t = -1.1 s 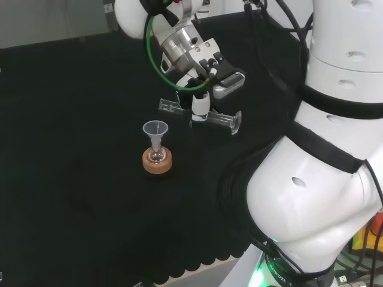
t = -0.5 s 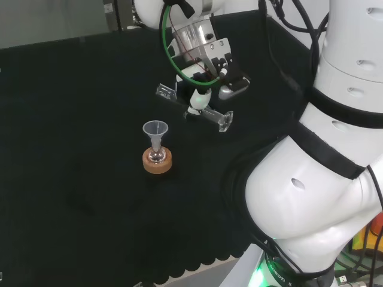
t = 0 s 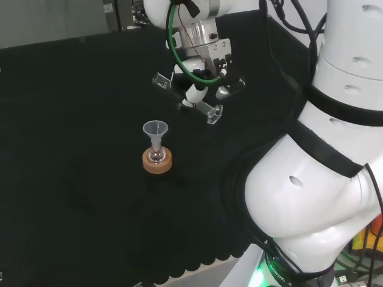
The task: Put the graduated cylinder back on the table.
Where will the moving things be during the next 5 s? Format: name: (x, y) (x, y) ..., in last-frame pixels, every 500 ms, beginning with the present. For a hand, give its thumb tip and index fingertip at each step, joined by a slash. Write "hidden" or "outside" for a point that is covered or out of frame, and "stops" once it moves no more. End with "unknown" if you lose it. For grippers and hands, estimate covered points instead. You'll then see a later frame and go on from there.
clear graduated cylinder: (187, 98) (175, 92) (167, 90) (159, 88) (152, 86) (153, 88) (152, 89) (153, 90) (157, 89) stops
five-fingered robot hand: (180, 106)/(172, 93) (168, 99)/(161, 87) (160, 96)/(154, 84) (152, 94)/(148, 83) (144, 91)/(142, 82) (145, 92)/(144, 83) (144, 93)/(144, 84) (144, 94)/(144, 85) (148, 95)/(145, 86) (150, 92)/(144, 81) (155, 85)/(149, 71)

